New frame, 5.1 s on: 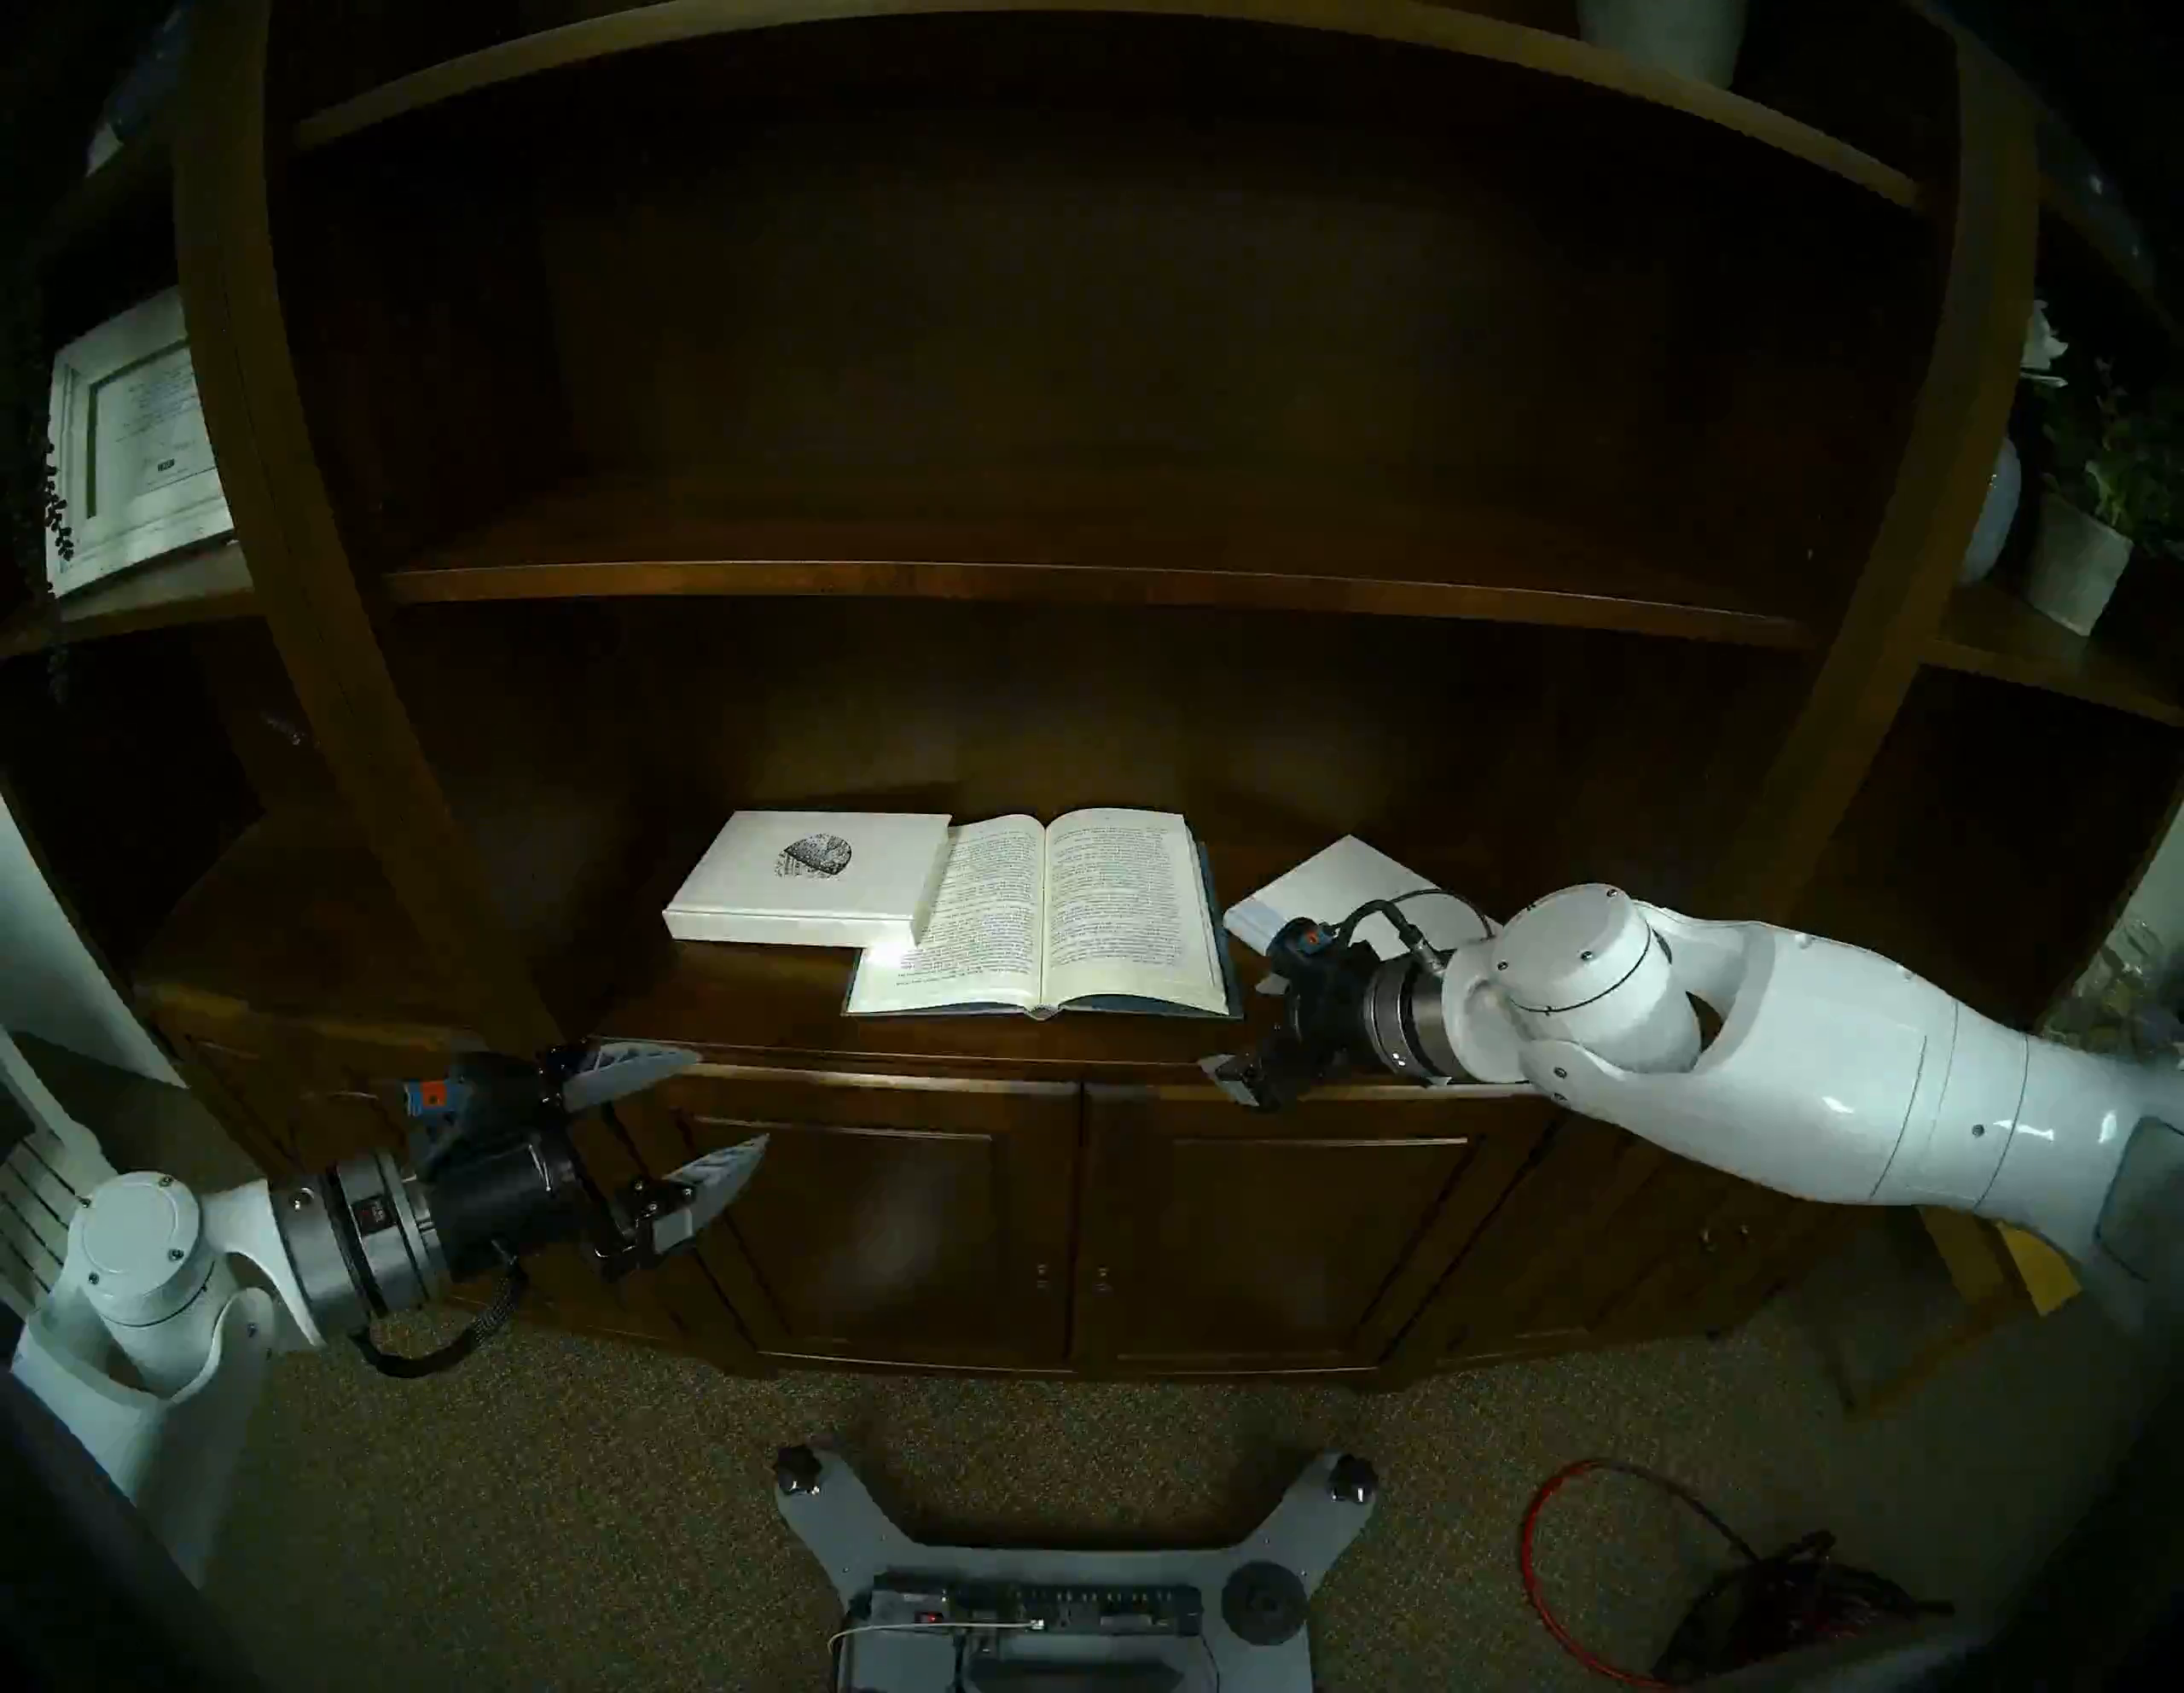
robot's right gripper: (1288, 989)/(1235, 1062) (1283, 976)/(1228, 1048) (1272, 959)/(1217, 1032) (1259, 943)/(1203, 1020) (1269, 908)/(1208, 988) (1254, 960)/(1197, 1043) (1240, 946)/(1183, 1028) (1212, 967)/(1158, 1053) (1214, 948)/(1162, 1034) stops

